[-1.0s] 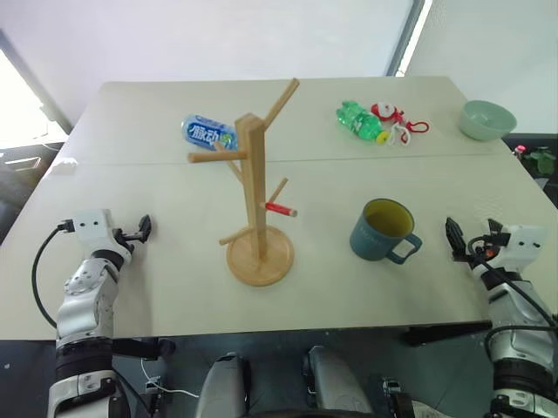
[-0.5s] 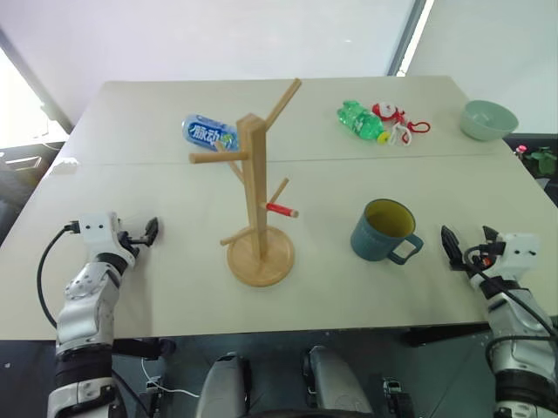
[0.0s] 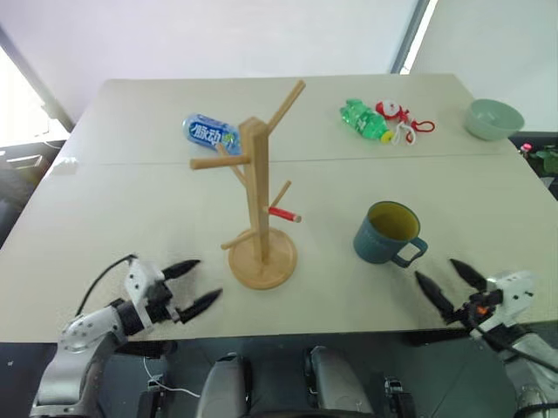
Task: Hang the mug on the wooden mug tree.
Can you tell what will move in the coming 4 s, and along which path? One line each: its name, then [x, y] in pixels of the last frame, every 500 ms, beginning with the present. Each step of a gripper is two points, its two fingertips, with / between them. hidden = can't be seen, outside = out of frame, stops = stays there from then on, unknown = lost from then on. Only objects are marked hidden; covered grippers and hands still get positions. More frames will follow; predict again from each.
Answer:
blue mug with yellow interior: [385, 232] [385, 232] [391, 233] [396, 253] [354, 261] [314, 259] [281, 255] [270, 253] [276, 249]
left gripper: [201, 260]/[222, 289] [257, 276]/[269, 324] [265, 275]/[276, 326] [264, 271]/[276, 321] [235, 254]/[247, 299] [204, 238]/[217, 278] [200, 236]/[212, 275] [202, 226]/[214, 267] [201, 219]/[214, 258]
right gripper: [415, 271]/[450, 259] [395, 259]/[432, 246] [405, 247]/[439, 242] [411, 253]/[420, 249] [364, 234]/[369, 229] [315, 215]/[318, 209] [284, 211]/[287, 204] [275, 214]/[283, 192] [284, 215]/[303, 166]

